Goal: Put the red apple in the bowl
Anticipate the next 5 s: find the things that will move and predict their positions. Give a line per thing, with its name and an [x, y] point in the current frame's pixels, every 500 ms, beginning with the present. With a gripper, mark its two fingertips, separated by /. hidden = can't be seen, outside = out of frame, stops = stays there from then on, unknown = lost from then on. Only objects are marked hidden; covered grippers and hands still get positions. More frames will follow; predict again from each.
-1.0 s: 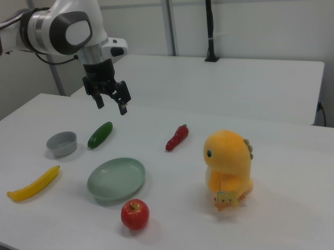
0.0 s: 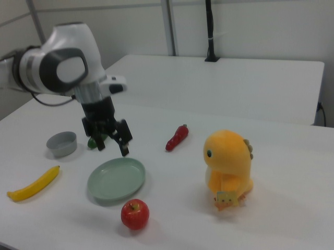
red apple: [135, 214] [135, 214] [135, 214] [135, 214] [135, 214] [135, 214] [133, 213] [123, 188] [112, 161] [101, 134] [82, 132]
gripper: [126, 154]/[104, 149] [137, 190]/[114, 181] [147, 206]/[124, 195] [143, 210]/[121, 200] [140, 212]/[118, 201] [144, 214]/[122, 204] [142, 215]/[125, 207] [147, 200]/[130, 193] [142, 161]/[127, 154] [110, 134]/[97, 127] [78, 131]/[66, 124]

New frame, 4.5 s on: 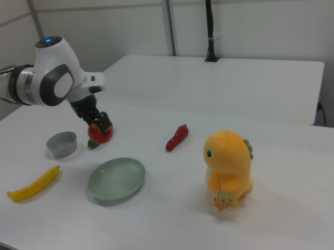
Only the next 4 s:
red apple: [100, 132] [80, 132] [63, 132] [63, 132] [60, 138] [58, 142] stops
gripper: [108, 133]/[94, 127] [76, 130]/[64, 123] [69, 134]/[57, 129] [70, 132]/[57, 127] [67, 132]/[50, 126] [67, 125]/[50, 119] [83, 121]/[68, 117] [105, 113]/[88, 108] [112, 116]/[94, 110]

